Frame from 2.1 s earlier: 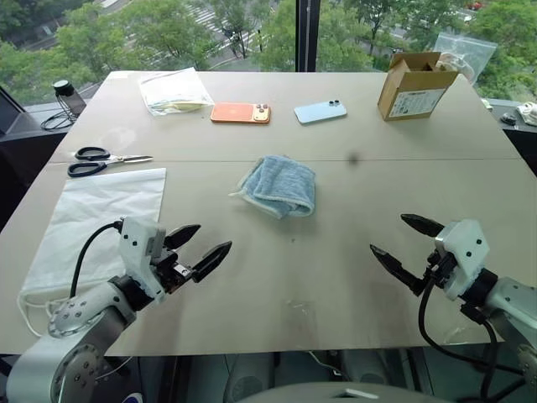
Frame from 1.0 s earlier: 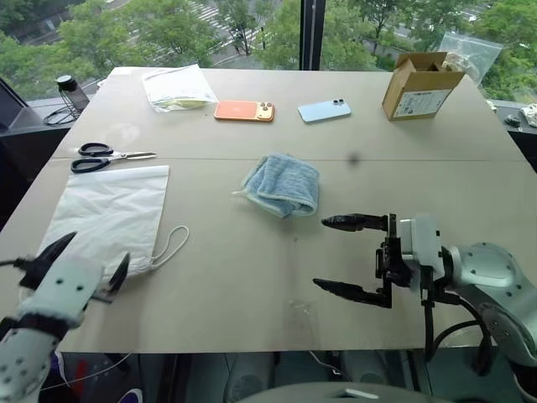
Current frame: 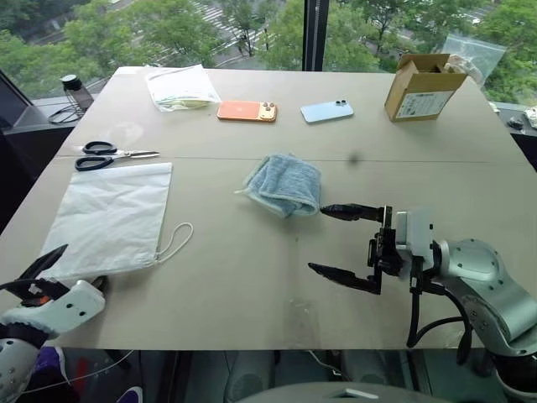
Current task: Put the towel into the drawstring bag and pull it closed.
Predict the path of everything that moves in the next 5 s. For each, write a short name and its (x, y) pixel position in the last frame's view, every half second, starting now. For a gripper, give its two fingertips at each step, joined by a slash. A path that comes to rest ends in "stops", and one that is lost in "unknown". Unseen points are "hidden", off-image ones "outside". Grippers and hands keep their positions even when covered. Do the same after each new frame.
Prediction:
blue towel: (280, 186) (280, 186) (280, 186) (280, 186) (280, 186) (274, 186) (262, 187) (258, 191) (280, 203) (280, 211) (279, 214)
white drawstring bag: (110, 221) (102, 221) (105, 220) (106, 219) (131, 216) (150, 208) (157, 197) (173, 189) (226, 186) (266, 189) (271, 190)
left gripper: (68, 244)/(106, 276) (67, 246)/(105, 276) (68, 249)/(106, 277) (67, 237)/(103, 267) (125, 240)/(140, 253) (171, 232)/(175, 233) (189, 209)/(192, 212) (212, 193)/(215, 196) (258, 201)/(260, 205) (278, 205)/(279, 209) (284, 198)/(285, 202)
right gripper: (320, 210)/(308, 264) (317, 210)/(307, 264) (319, 211)/(309, 264) (320, 213)/(311, 266) (324, 204)/(310, 248) (310, 193)/(296, 225) (285, 186)/(274, 208) (271, 185)/(263, 198) (298, 202)/(293, 211) (290, 212)/(287, 219) (279, 215)/(277, 220)

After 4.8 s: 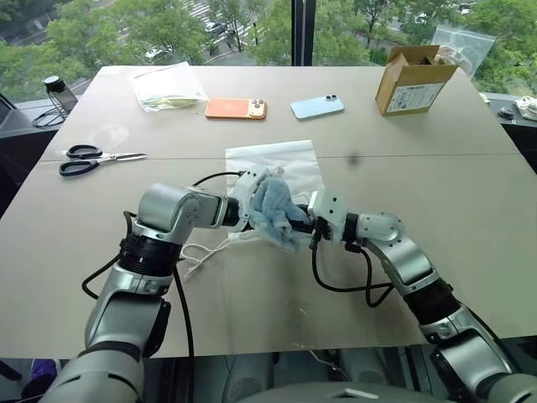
blue towel: (275, 213) (284, 215) (284, 214) (296, 186) (305, 172) (299, 166) (302, 158) (305, 182) (303, 185) (294, 191) (277, 198)
white drawstring bag: (275, 191) (264, 189) (272, 171) (292, 143) (305, 137) (288, 144) (295, 131) (289, 167) (282, 174) (275, 173) (268, 172)
left gripper: (283, 206)/(284, 210) (286, 187)/(286, 191) (303, 199)/(303, 202) (301, 216)/(302, 218) (326, 204)/(326, 207) (328, 195)/(328, 198) (321, 196)/(322, 199) (320, 182)/(321, 186) (299, 173)/(300, 176) (280, 175)/(281, 178) (256, 184)/(257, 186)
right gripper: (277, 215)/(274, 221) (283, 214)/(280, 220) (284, 208)/(280, 214) (301, 195)/(298, 200) (313, 183)/(310, 188) (307, 180)/(304, 185) (315, 169)/(312, 174) (317, 169)/(312, 185) (318, 171)/(305, 189) (325, 176)/(310, 195) (344, 184)/(327, 202)

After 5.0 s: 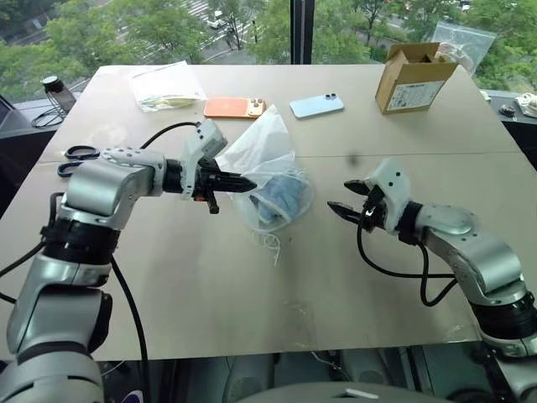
blue towel: (277, 198) (270, 194) (262, 189) (261, 188) (261, 188) (263, 190) (264, 190) (262, 190) (271, 189) (260, 167) (216, 84)
white drawstring bag: (268, 172) (265, 169) (262, 167) (261, 166) (261, 166) (261, 166) (262, 166) (257, 166) (266, 168) (259, 152) (226, 89)
left gripper: (256, 184)/(257, 186) (254, 173)/(255, 175) (253, 162)/(254, 164) (252, 158)/(252, 161) (252, 161)/(252, 163) (255, 166)/(256, 168) (258, 168)/(259, 171) (216, 200)/(231, 215) (217, 210)/(243, 225) (190, 172)/(193, 174) (28, 19)/(33, 21)
right gripper: (344, 184)/(327, 202) (330, 184)/(314, 203) (317, 184)/(301, 203) (309, 180)/(296, 193) (311, 180)/(309, 184) (326, 180)/(324, 183) (312, 180)/(309, 183) (328, 176)/(325, 179) (328, 175)/(326, 179) (345, 143)/(342, 146) (370, 36)/(364, 41)

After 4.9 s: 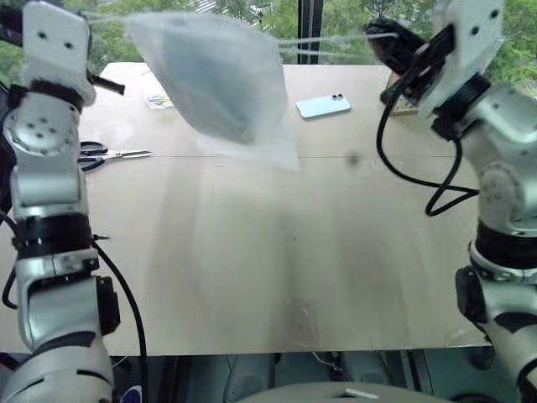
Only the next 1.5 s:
blue towel: (210, 80) (239, 103) (269, 127) (293, 145)
white drawstring bag: (221, 85) (247, 108) (273, 130) (292, 147)
left gripper: (12, 8)/(17, 10) (91, 63)/(97, 66) (171, 118)/(177, 121) (236, 178)/(243, 181)
right gripper: (369, 24)/(364, 29) (371, 82)/(366, 87) (373, 139)/(368, 145) (384, 198)/(372, 211)

